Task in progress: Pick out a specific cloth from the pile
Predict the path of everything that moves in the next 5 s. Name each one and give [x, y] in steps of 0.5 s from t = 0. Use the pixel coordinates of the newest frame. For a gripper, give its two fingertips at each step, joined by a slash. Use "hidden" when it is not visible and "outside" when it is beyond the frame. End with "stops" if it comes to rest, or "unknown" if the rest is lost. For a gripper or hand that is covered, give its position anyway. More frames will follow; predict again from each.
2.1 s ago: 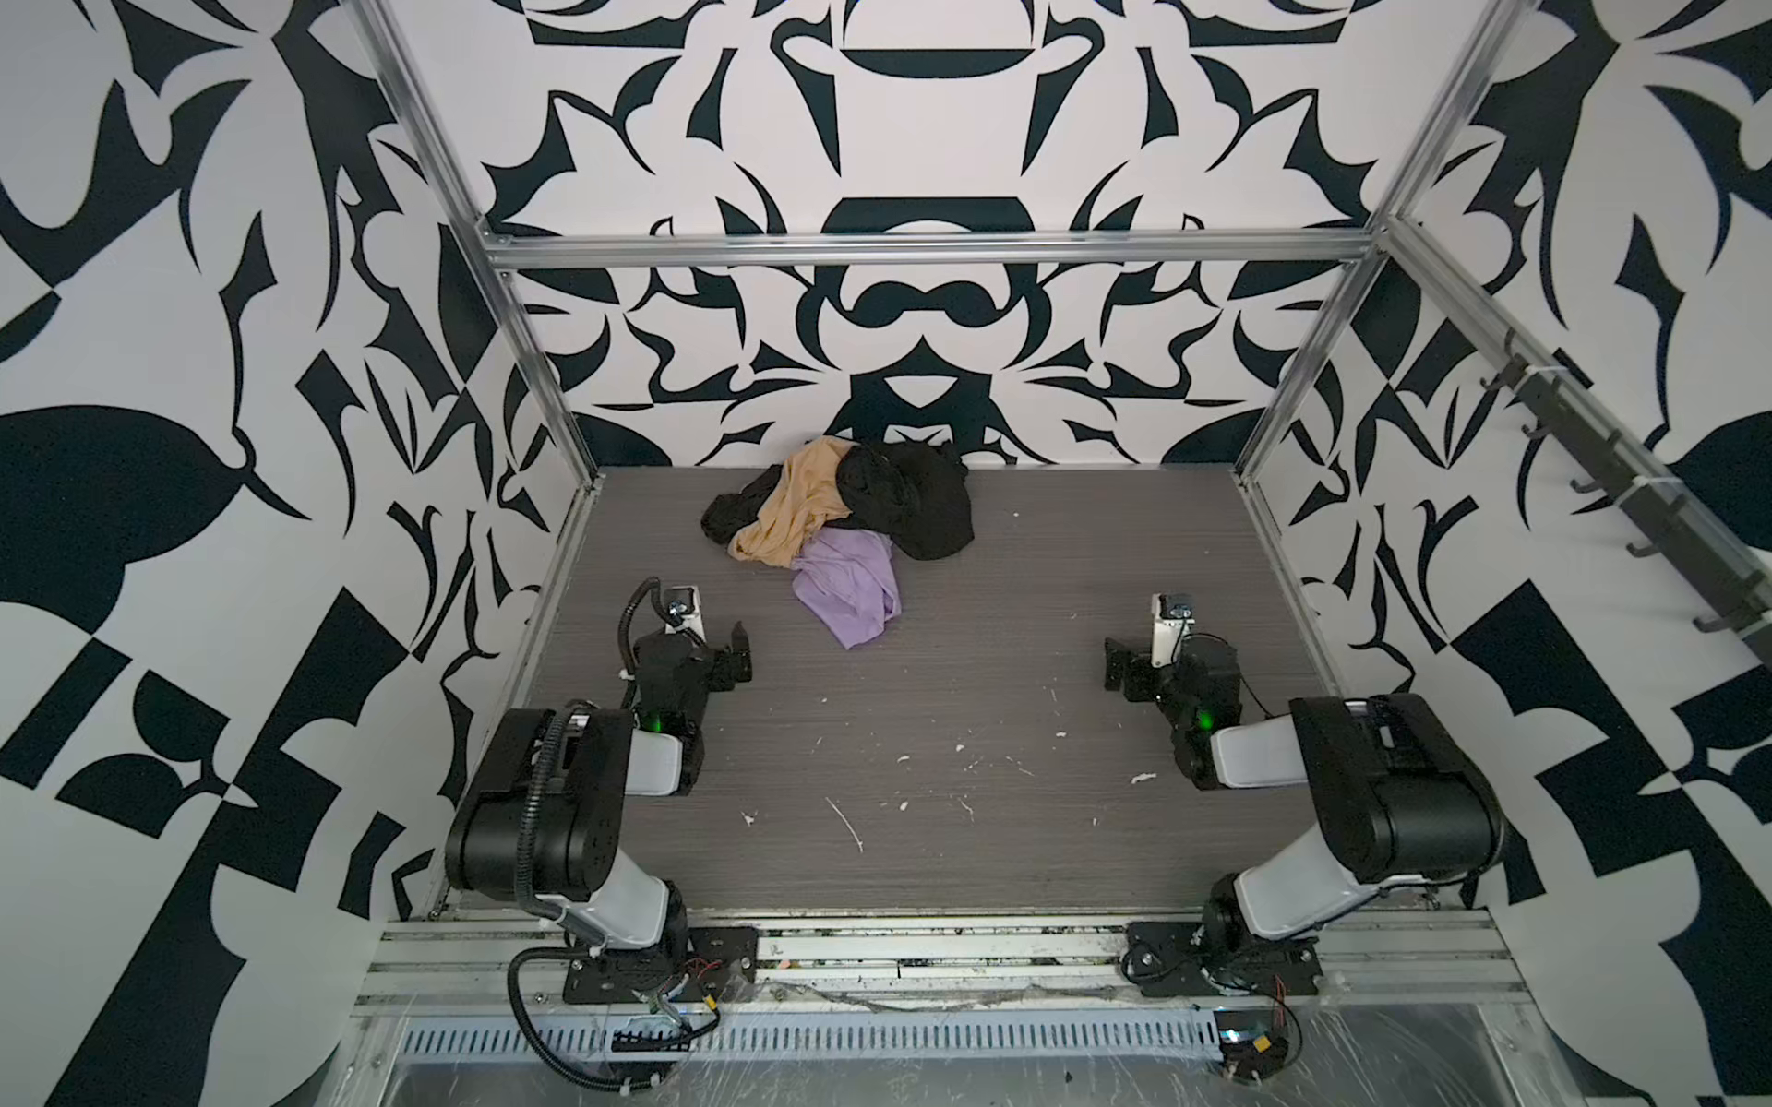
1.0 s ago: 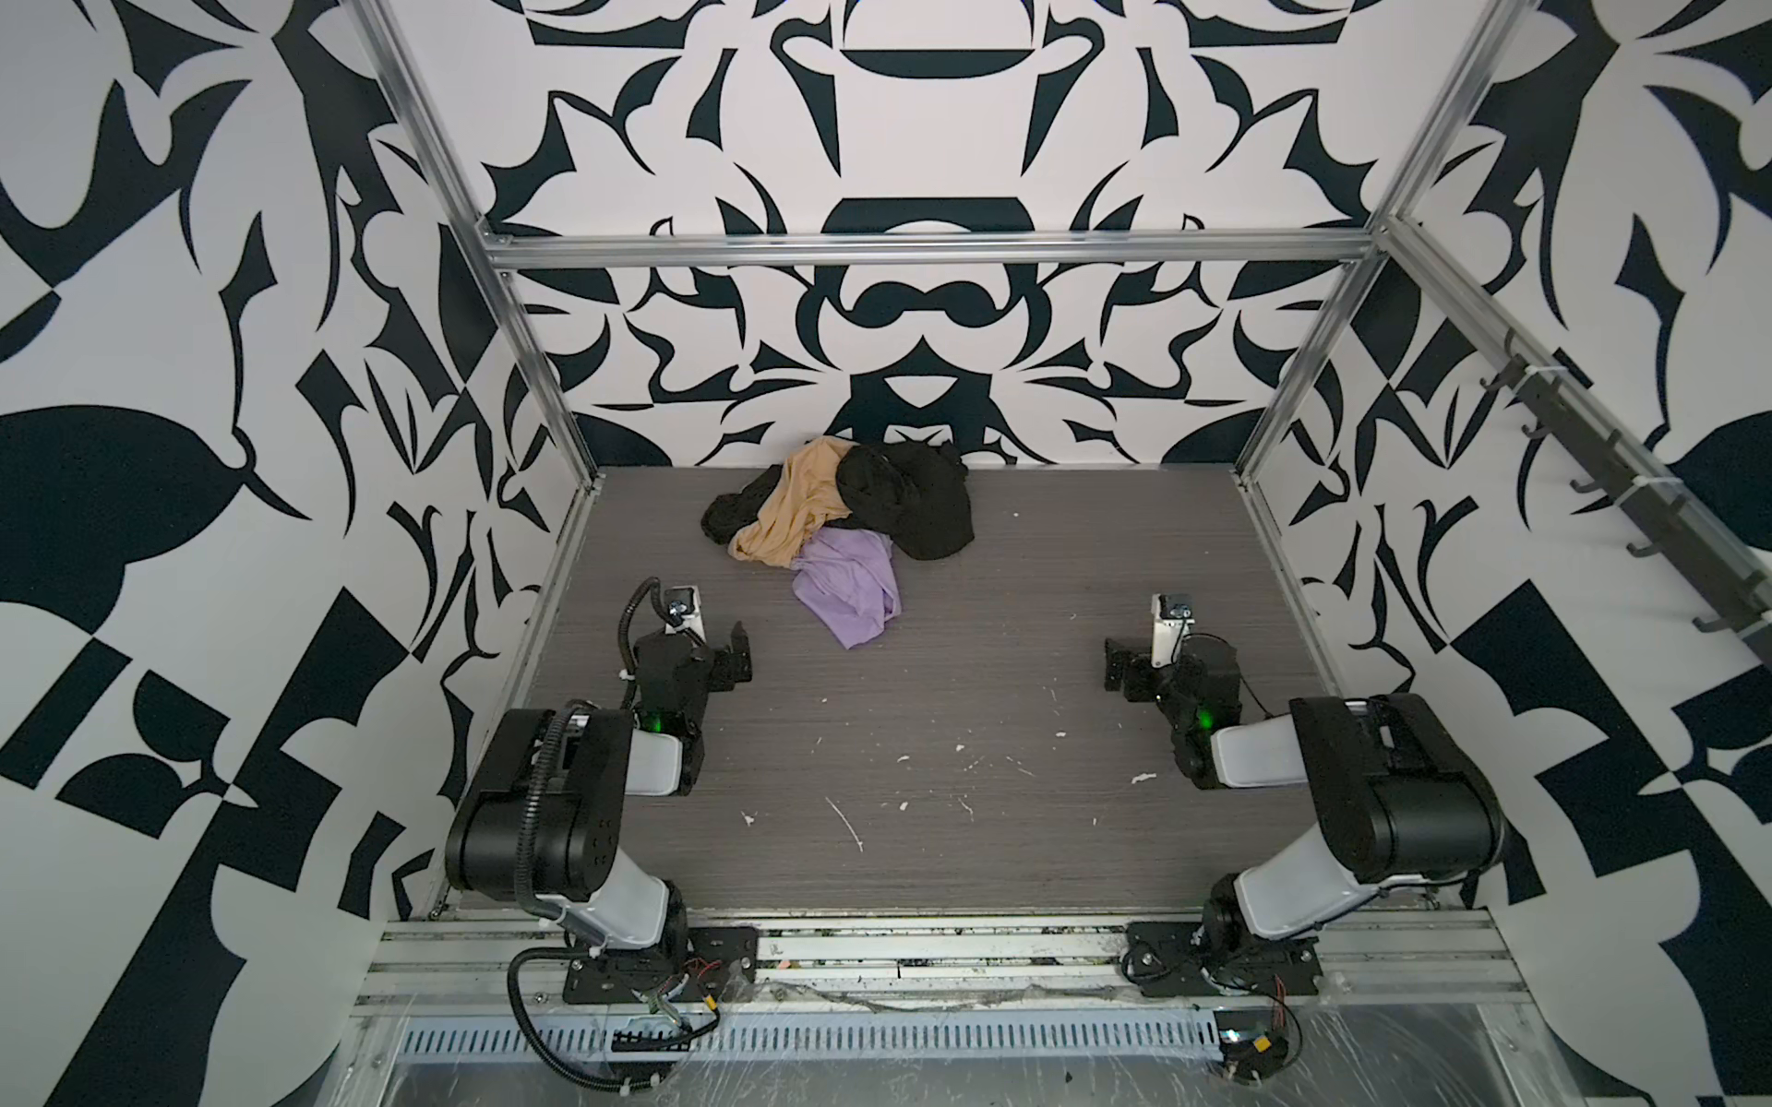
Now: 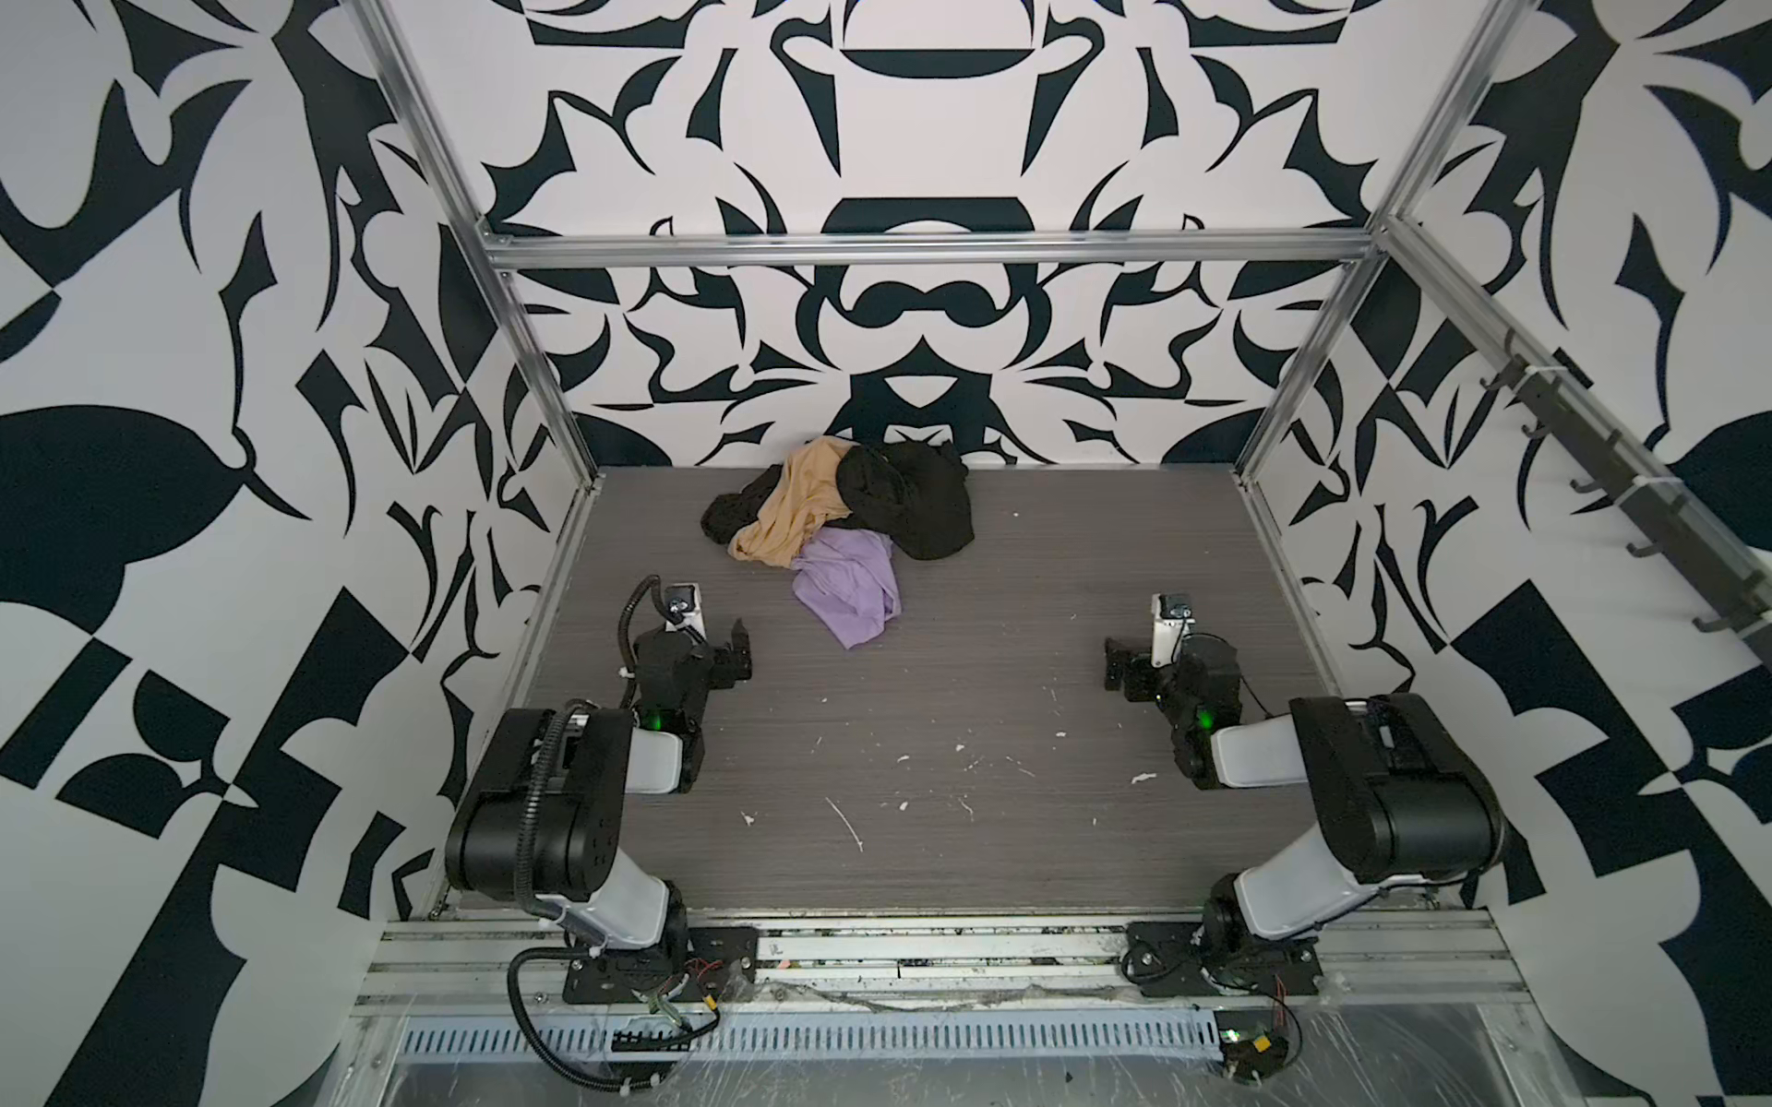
robot's left gripper: [668, 626]/[737, 622] [670, 626]/[738, 622] [658, 624]/[728, 617] [626, 591]/[697, 568] [672, 604]/[736, 575] [707, 611]/[764, 580] [746, 613]/[797, 585] [791, 606]/[821, 586] [834, 582]/[849, 570] [840, 585]/[850, 576] [850, 575]/[851, 574]
robot's right gripper: [1108, 643]/[1173, 641] [1110, 643]/[1176, 642] [1117, 637]/[1184, 638] [1118, 571]/[1185, 576] [1047, 583]/[1105, 582] [985, 598]/[1035, 592] [933, 607]/[979, 606] [903, 614]/[944, 618] [896, 611]/[946, 618] stops

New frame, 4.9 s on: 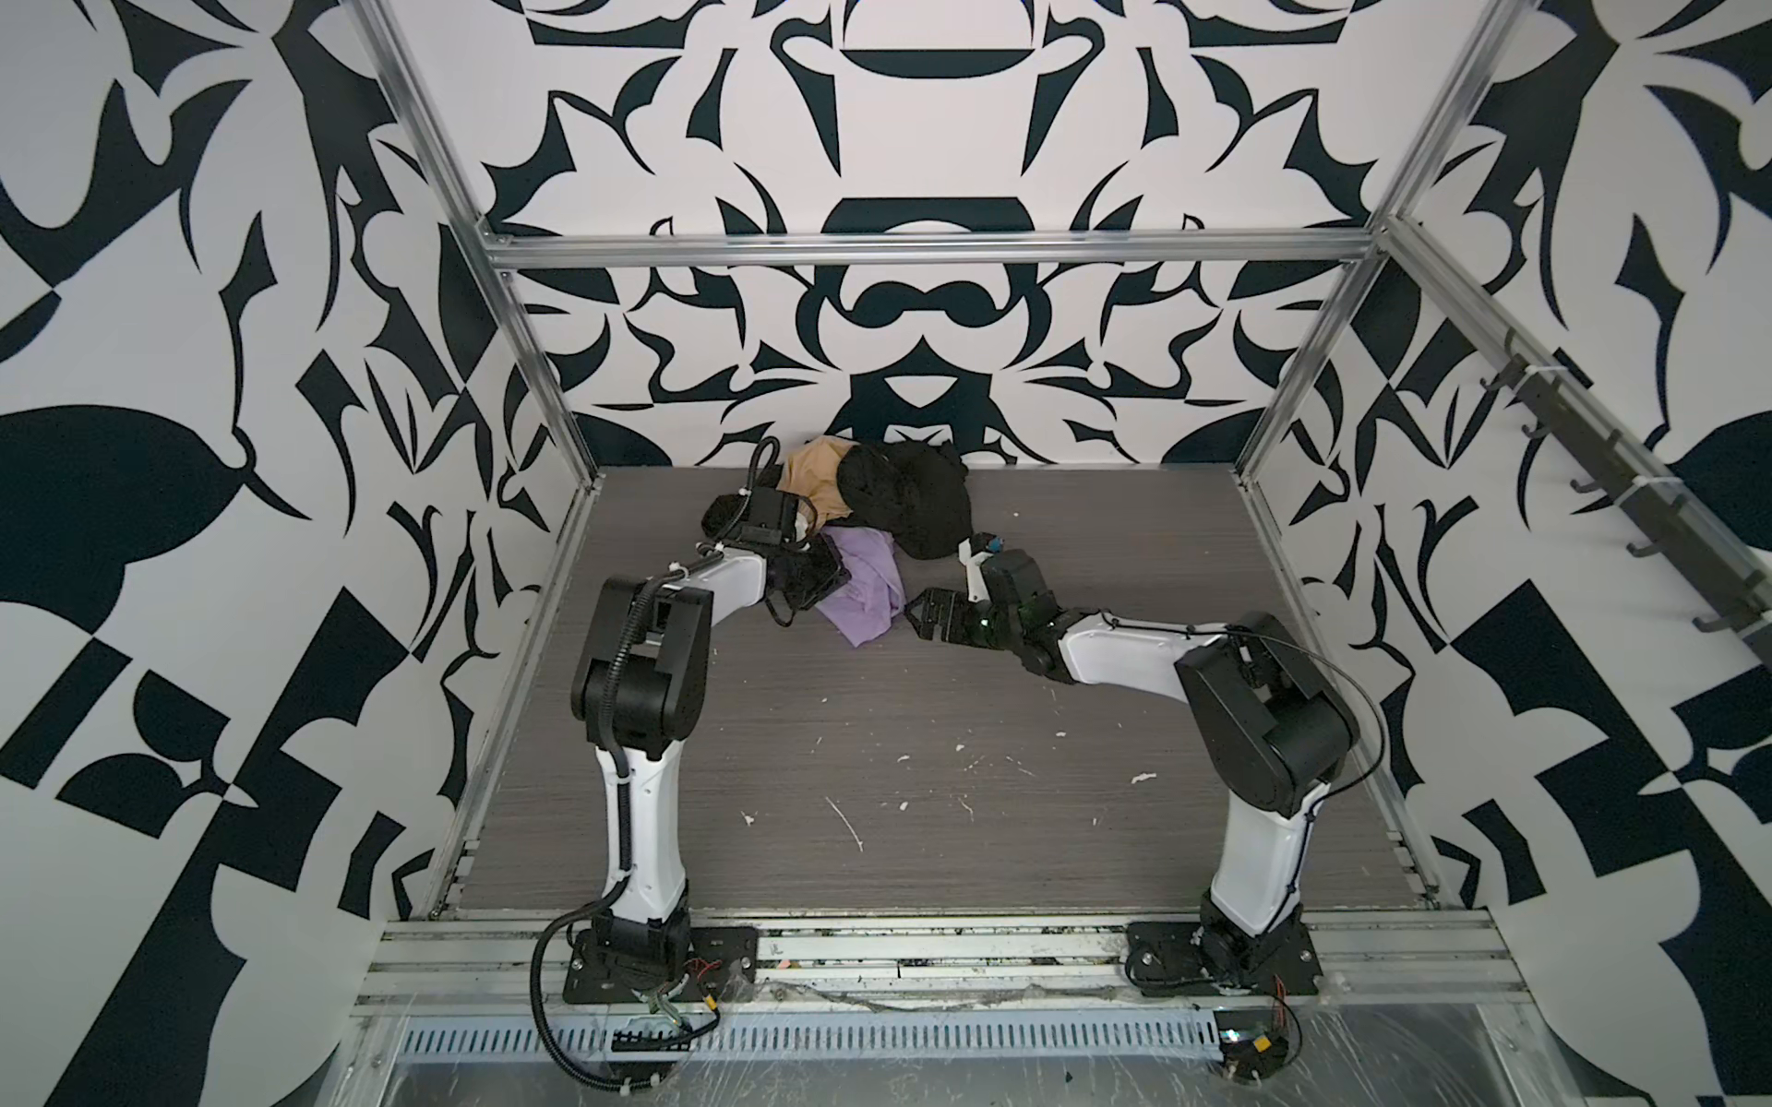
purple cloth: [853, 581] [853, 578] [850, 578] [850, 569] [845, 560] [840, 549] [844, 538] [847, 532] [835, 522] [833, 548] [836, 565]
robot's left gripper: [850, 576]/[851, 575] [846, 561]/[847, 560] [839, 539]/[839, 539] [828, 505]/[829, 504] [821, 481]/[822, 480] [815, 454]/[815, 453] [818, 420]/[819, 418] [813, 391]/[813, 390] [804, 357]/[804, 355] [806, 388]/[806, 387] [808, 419]/[808, 418]
robot's right gripper: [906, 611]/[956, 619] [913, 610]/[965, 618] [911, 610]/[963, 617] [908, 608]/[961, 616] [906, 606]/[959, 613] [906, 600]/[959, 607] [906, 592]/[959, 598] [909, 590]/[957, 596] [902, 582]/[948, 588] [903, 561]/[939, 581] [890, 571]/[924, 595]

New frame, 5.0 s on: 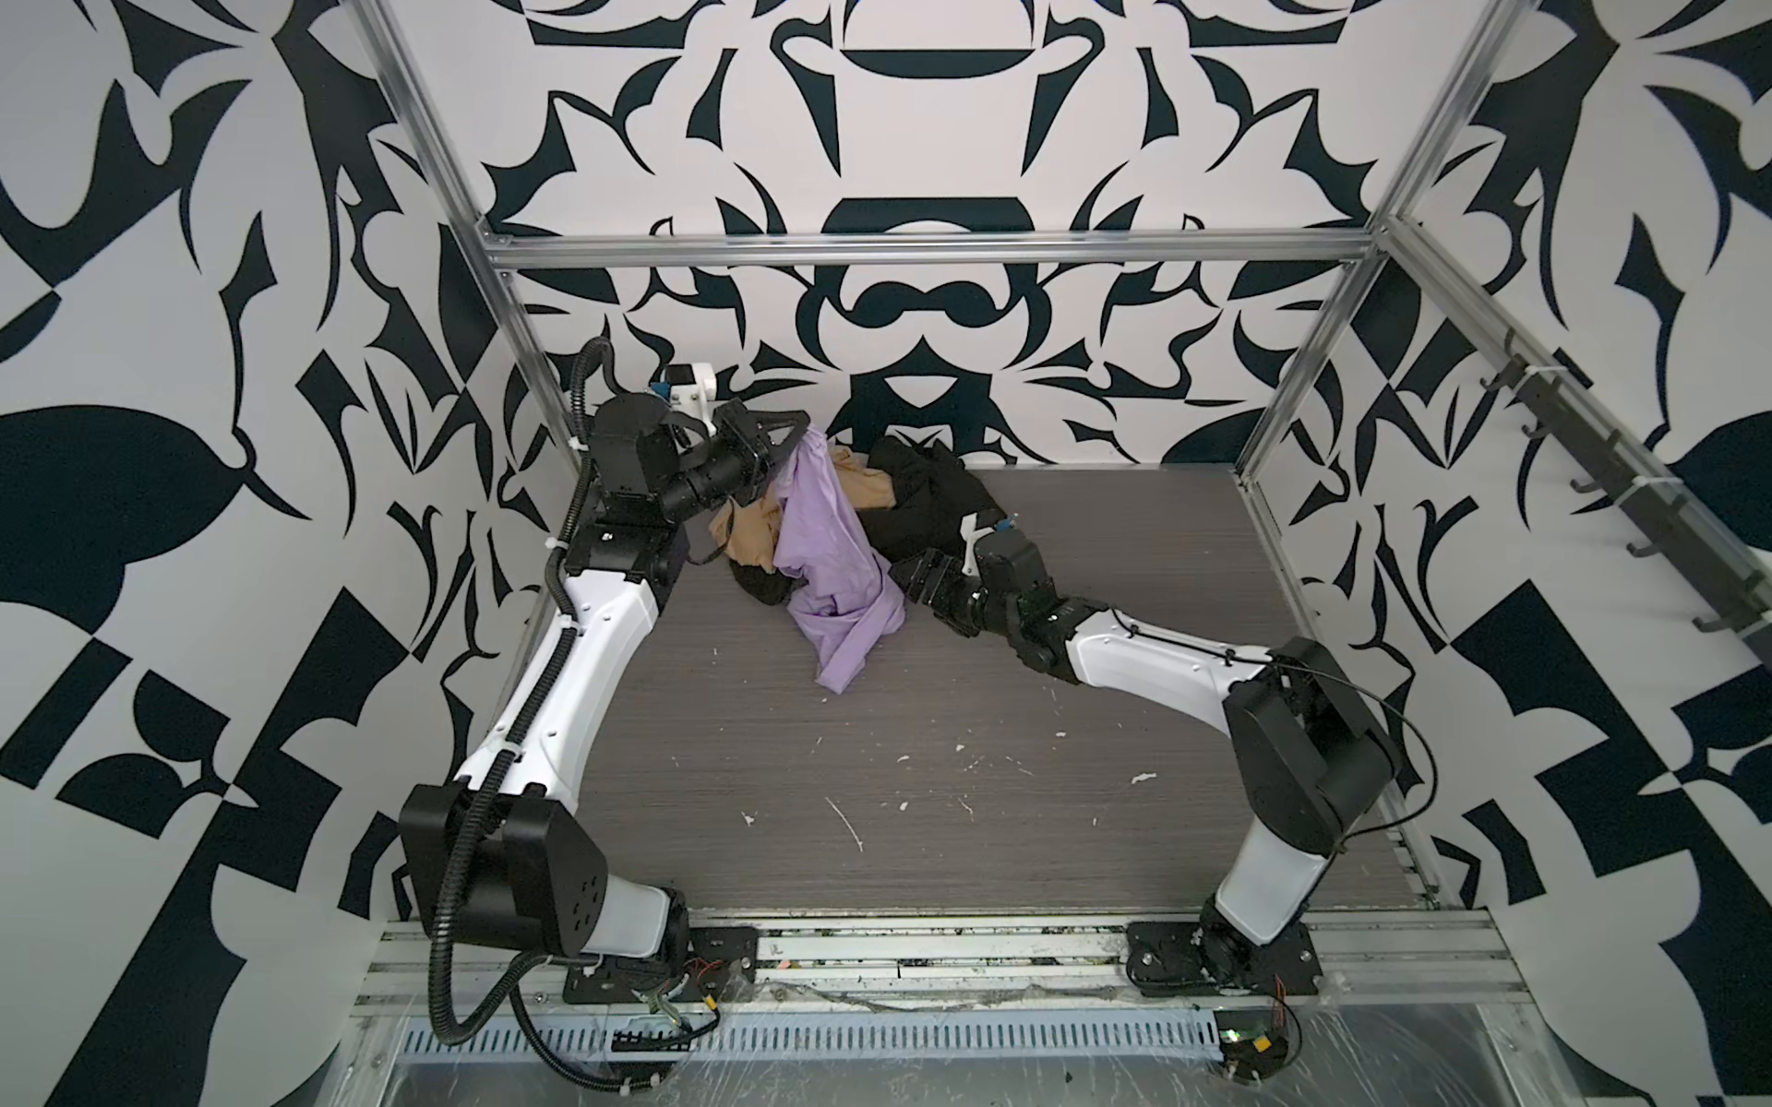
purple cloth: [836, 565] [836, 570] [834, 570] [831, 570] [833, 570] [841, 570] [872, 576] [907, 579] [934, 586] [944, 612] [958, 675]
robot's left gripper: [808, 419]/[808, 418] [811, 434]/[811, 432] [807, 434]/[808, 434] [808, 435]/[809, 434] [807, 436]/[808, 436] [809, 439]/[810, 438] [816, 432]/[817, 430] [829, 433]/[829, 432] [813, 440]/[813, 439] [830, 493]/[830, 492] [844, 565]/[844, 564]
robot's right gripper: [890, 571]/[924, 595] [884, 573]/[918, 598] [879, 580]/[916, 600] [863, 593]/[903, 605] [873, 598]/[886, 600] [885, 577]/[887, 577] [915, 556]/[917, 556] [959, 547]/[962, 548] [1022, 540]/[1024, 540] [1041, 560]/[1044, 560] [1037, 599]/[1039, 599]

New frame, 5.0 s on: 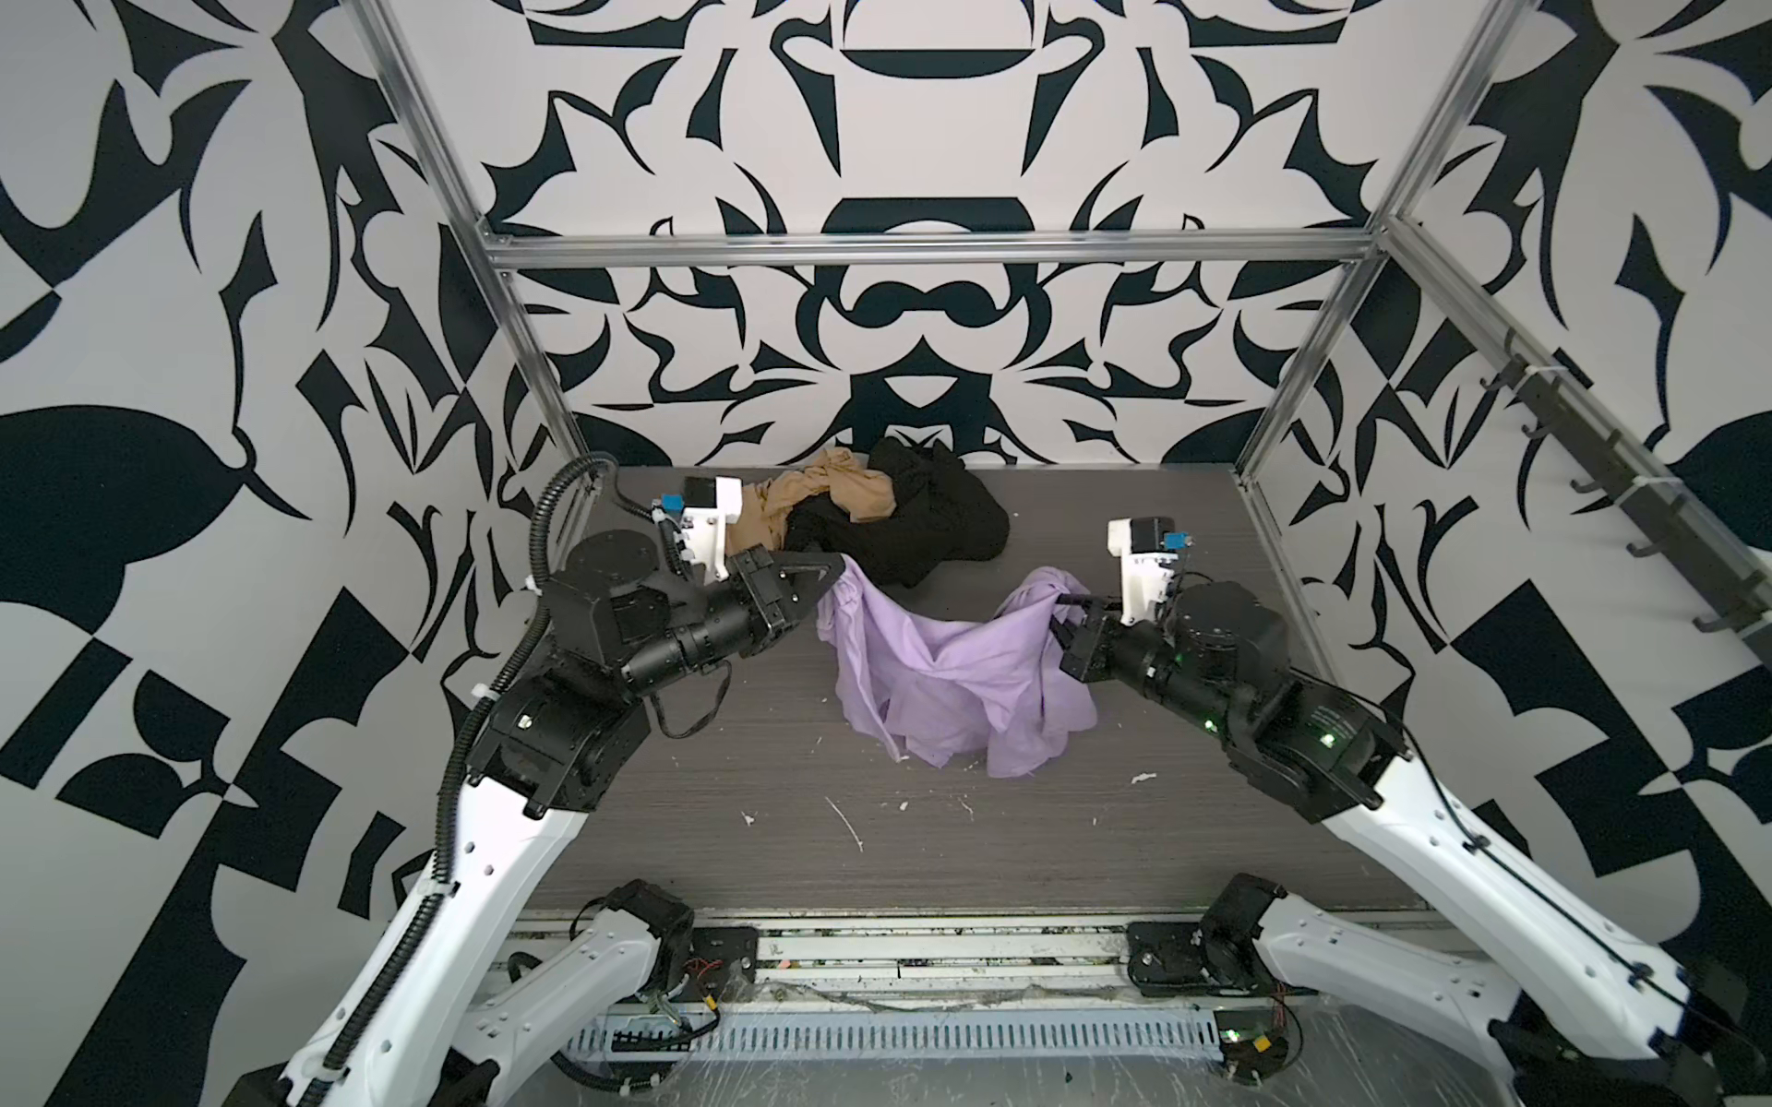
purple cloth: [958, 675] [947, 700] [954, 715] [953, 726] [952, 730] [953, 738] stops
robot's left gripper: [844, 565]/[844, 564] [848, 615]/[849, 615] [853, 676]/[854, 676] [847, 721]/[848, 720] [841, 754]/[842, 754] [838, 777]/[839, 776] [831, 805]/[832, 805] [830, 802]/[839, 794] [796, 780]/[839, 753] [742, 714]/[809, 690] [669, 693]/[746, 686]
robot's right gripper: [1037, 599]/[1039, 599] [1012, 640]/[1014, 640] [1021, 680]/[1023, 680] [1031, 732]/[1034, 732] [1034, 749]/[1037, 749] [1045, 777]/[1047, 777] [1051, 792]/[1053, 792] [1051, 790]/[1061, 792] [1057, 740]/[1094, 742] [1076, 684]/[1120, 679] [1095, 675]/[1156, 659]

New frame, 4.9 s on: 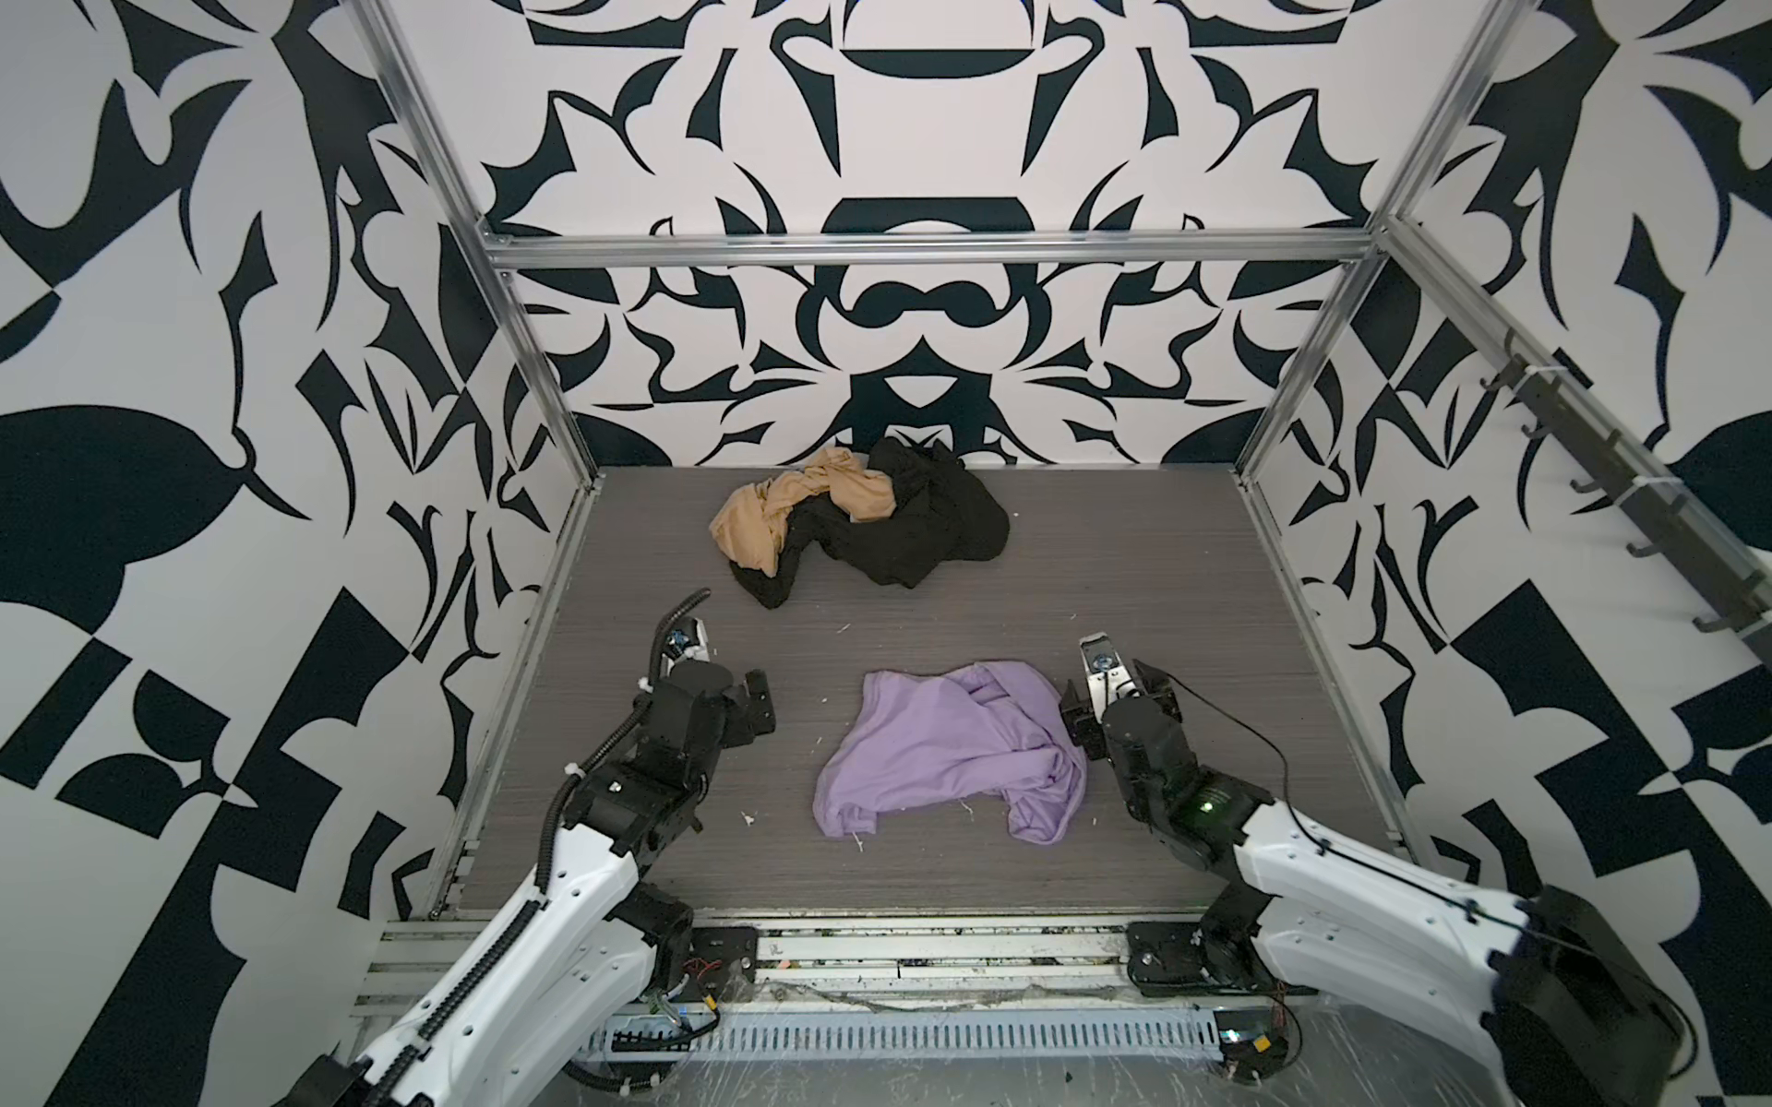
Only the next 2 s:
robot's left gripper: [681, 688]/[758, 675] [675, 656]/[745, 659] [671, 632]/[739, 630] stops
robot's right gripper: [1074, 682]/[1136, 663] [1118, 660]/[1189, 656] [1111, 642]/[1181, 640] stops

